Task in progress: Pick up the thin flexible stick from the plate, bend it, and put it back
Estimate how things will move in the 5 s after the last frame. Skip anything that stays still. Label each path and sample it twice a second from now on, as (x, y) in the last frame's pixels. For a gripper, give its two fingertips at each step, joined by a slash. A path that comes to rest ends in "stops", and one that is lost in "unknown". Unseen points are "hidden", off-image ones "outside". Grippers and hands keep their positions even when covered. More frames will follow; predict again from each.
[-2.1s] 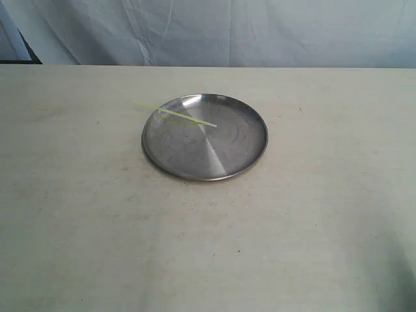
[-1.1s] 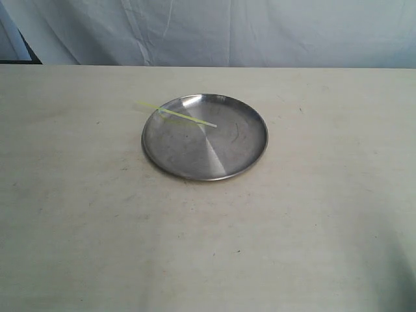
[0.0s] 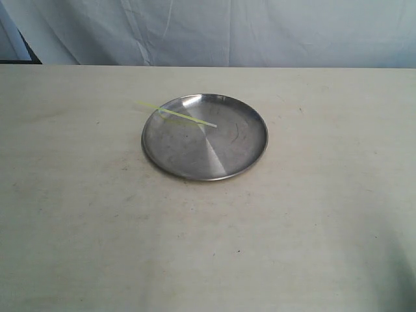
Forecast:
thin yellow-green glow stick: (176, 114) (176, 114) (176, 114) (176, 114) (176, 114) (176, 114) (176, 114) (176, 114) (176, 112) (177, 98) (178, 84)
robot's left gripper: outside outside (60, 84)/(75, 66) (128, 83)/(140, 58) (138, 104)/(152, 82) (135, 111)/(149, 89) (142, 118)/(156, 96) (135, 113)/(148, 92) (154, 107)/(155, 105) (156, 65)/(157, 63) (176, 47)/(178, 45)

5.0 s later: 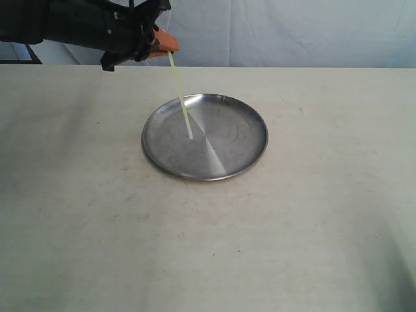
thin yellow-green glow stick: (178, 84) (206, 84) (222, 86) (242, 96) (243, 93) (244, 93) (247, 90) (250, 77) (253, 62) (256, 46) (258, 32)
robot's left gripper: (176, 47)/(178, 45) (219, 35)/(221, 33) (249, 38)/(251, 36) (266, 35)/(268, 33) (267, 33)/(269, 32) (270, 34)/(271, 32) (267, 33)/(269, 31) (247, 53)/(249, 52) (244, 51)/(246, 50) (246, 48)/(248, 47) (248, 44)/(250, 43)
robot's right gripper: outside outside (407, 103)/(407, 103) (264, 95)/(282, 98) (245, 129)/(258, 129) (207, 139)/(225, 135) (222, 130)/(223, 130) (229, 95)/(230, 95) (235, 76)/(236, 75) (240, 53)/(241, 53) (244, 38)/(246, 38)

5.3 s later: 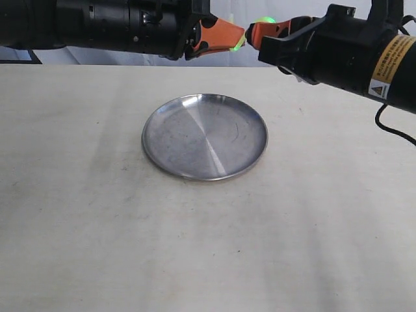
thin yellow-green glow stick: (259, 23) (262, 21) (266, 19) (270, 22) (275, 31) (280, 44) (258, 66) (236, 89) (214, 96) (202, 100) (198, 104)
robot's left gripper: (249, 43)/(251, 42) (259, 49)/(261, 48) (260, 48)/(262, 47) (260, 48)/(262, 47) (260, 52)/(263, 51) (263, 55)/(265, 54) (267, 65)/(269, 64) (272, 61)/(274, 60) (265, 59)/(267, 58) (248, 72)/(250, 71) (248, 77)/(250, 76)
robot's right gripper: (248, 32)/(249, 32) (250, 30)/(252, 30) (258, 25)/(259, 25) (261, 26)/(263, 26) (270, 39)/(272, 39) (281, 53)/(282, 53) (264, 87)/(265, 87) (232, 113)/(233, 113) (205, 123)/(206, 122) (190, 123)/(191, 122) (191, 127)/(191, 125)

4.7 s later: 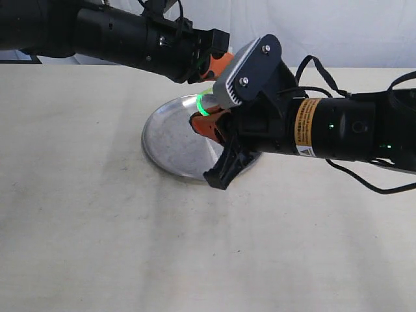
thin yellow-green glow stick: (200, 101) (200, 110) (204, 124) (207, 132) (205, 136) (204, 135) (203, 132) (203, 126) (203, 120) (207, 121) (209, 125)
robot's left gripper: (248, 74)/(250, 73) (248, 78)/(250, 78) (247, 85)/(249, 84) (245, 90)/(246, 90) (242, 103)/(244, 102) (251, 117)/(253, 117) (256, 115)/(258, 114) (261, 111)/(262, 110) (267, 106)/(268, 105) (274, 108)/(276, 107) (245, 100)/(247, 99)
robot's right gripper: (190, 125)/(191, 124) (192, 128)/(193, 126) (205, 142)/(204, 140) (208, 144)/(208, 143) (207, 146)/(206, 145) (206, 145)/(205, 144) (207, 139)/(207, 138) (207, 126)/(207, 125) (215, 127)/(215, 125) (224, 132)/(224, 130) (227, 131)/(227, 130)

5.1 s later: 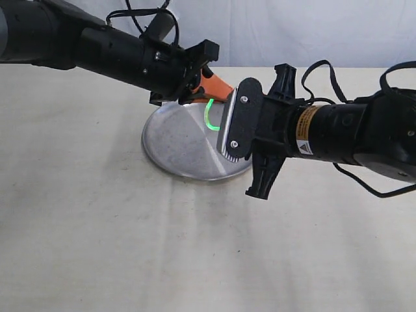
thin yellow-green glow stick: (209, 125) (203, 137) (185, 144) (199, 139) (212, 134) (216, 133) stops
robot's left gripper: (235, 100)/(237, 99) (219, 106)/(220, 105) (194, 104)/(195, 103) (199, 97)/(201, 96) (185, 103)/(205, 89) (148, 60)/(151, 59) (123, 32)/(123, 32) (105, 28)/(106, 28) stops
robot's right gripper: (228, 131)/(229, 129) (232, 150)/(248, 116) (271, 155)/(290, 120) (284, 159)/(307, 126) (284, 160)/(308, 128) (294, 154)/(299, 149) (269, 149)/(270, 149) (277, 126)/(277, 126) outside outside outside

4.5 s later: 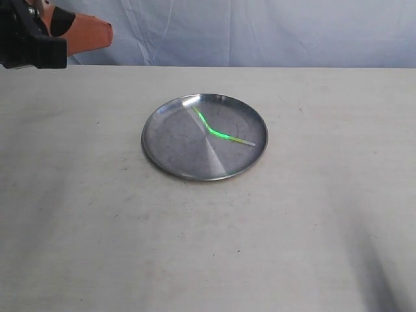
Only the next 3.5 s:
robot's left gripper: (103, 29)/(104, 29) (103, 29)/(103, 29) (85, 24)/(86, 25) outside outside outside outside outside

